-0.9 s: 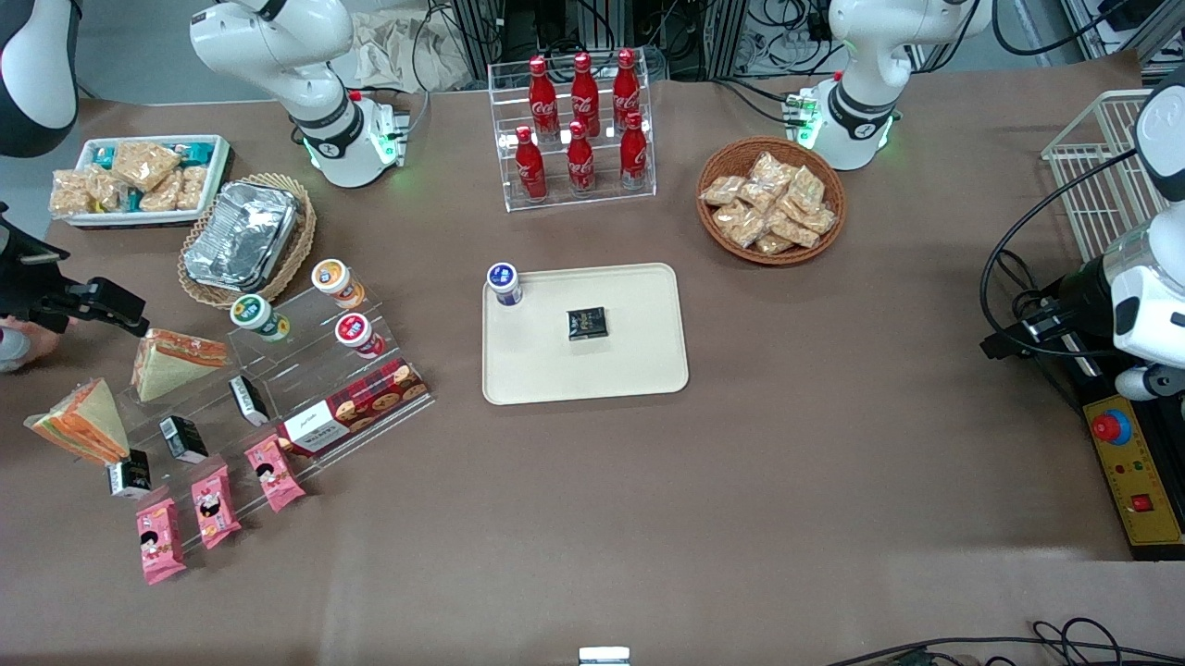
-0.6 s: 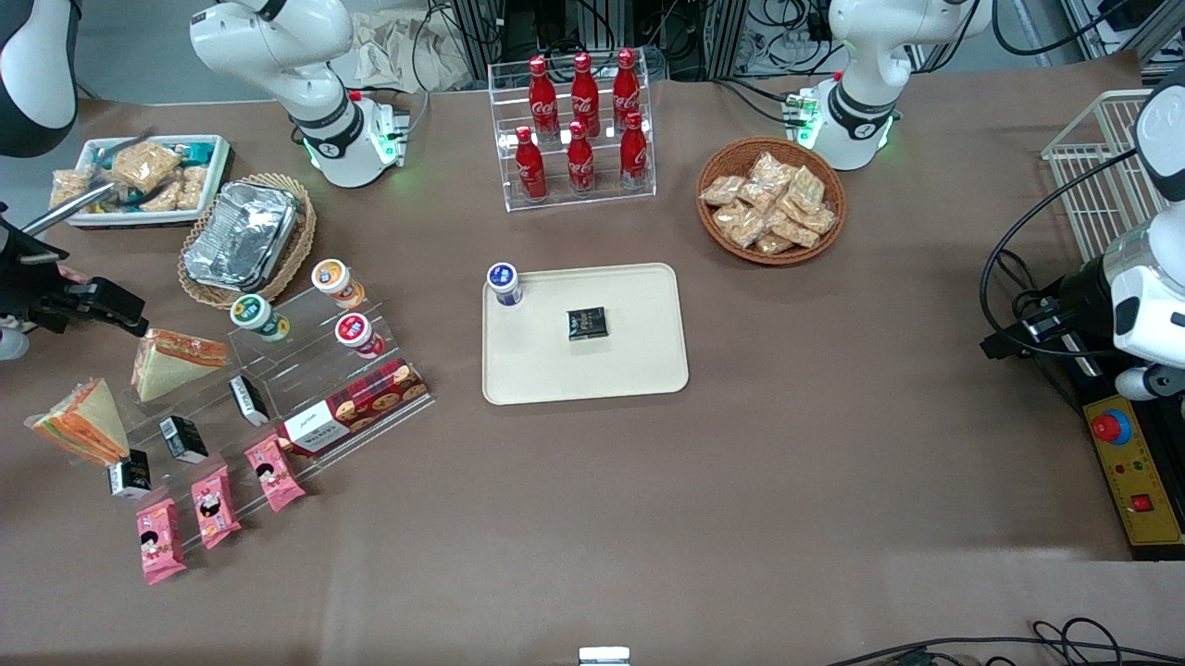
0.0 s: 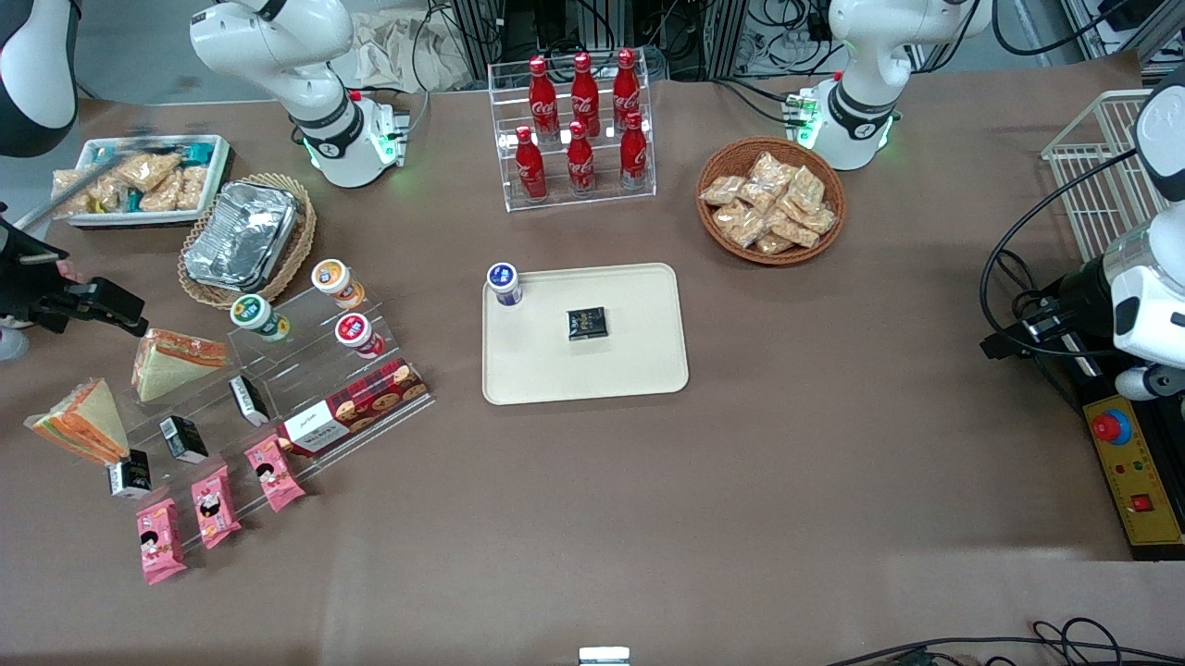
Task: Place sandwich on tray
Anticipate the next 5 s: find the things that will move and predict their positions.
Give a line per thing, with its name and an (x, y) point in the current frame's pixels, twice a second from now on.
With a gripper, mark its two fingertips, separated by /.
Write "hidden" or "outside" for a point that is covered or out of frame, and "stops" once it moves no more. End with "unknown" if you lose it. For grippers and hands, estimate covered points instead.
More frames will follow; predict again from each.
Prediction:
wrapped triangular sandwich: (83, 422) (83, 422) (83, 422) (83, 422) (83, 422) (83, 422) (83, 422) (83, 422) (83, 422) (85, 423) (107, 419)
gripper: (70, 326)/(143, 330) (70, 328)/(143, 331) (70, 329)/(143, 332) (68, 329)/(141, 333) outside/(65, 329) outside/(7, 328) outside/(19, 336) outside/(25, 374) (25, 414)/(82, 386) (51, 417)/(101, 391) (64, 423)/(85, 413)

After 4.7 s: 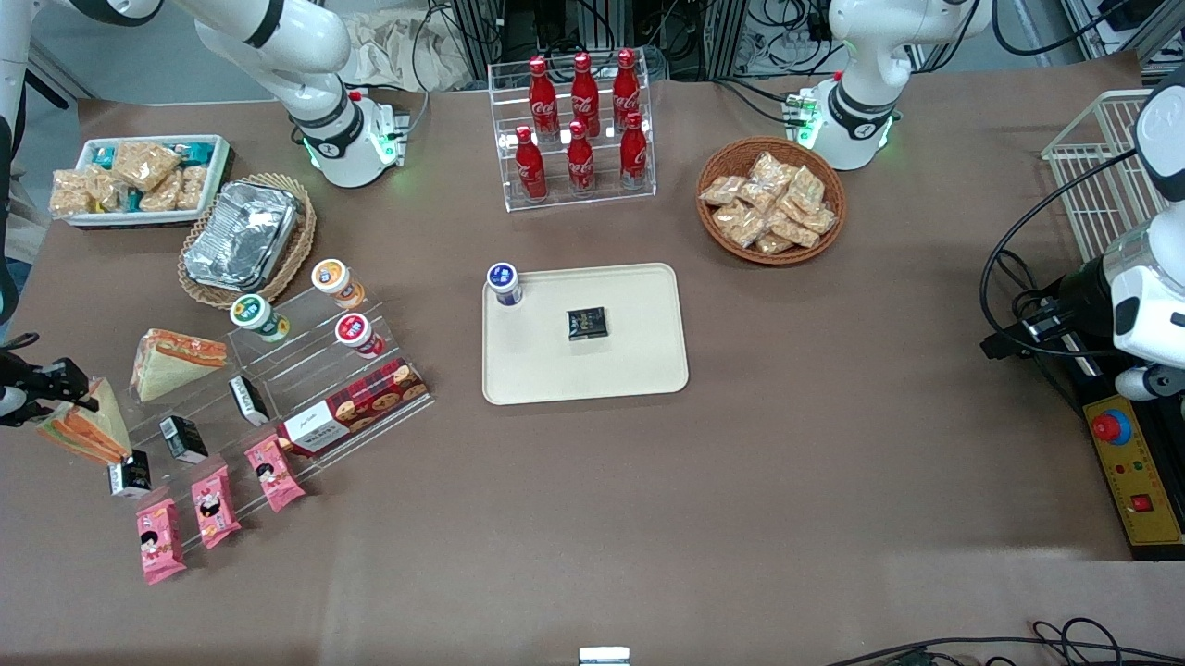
wrapped triangular sandwich: (87, 424) (126, 414) (166, 404) (315, 372) (441, 356) (531, 356) (557, 362) (572, 357) stops
gripper: (66, 420)/(97, 405) (31, 430)/(53, 419) (101, 402)/(112, 391) (288, 376)/(293, 364) (446, 352)/(445, 341) (552, 358)/(549, 349) (567, 367)/(564, 354) (584, 369)/(577, 328) (569, 359)/(564, 312) (348, 363)/(376, 305) (106, 362)/(171, 313)

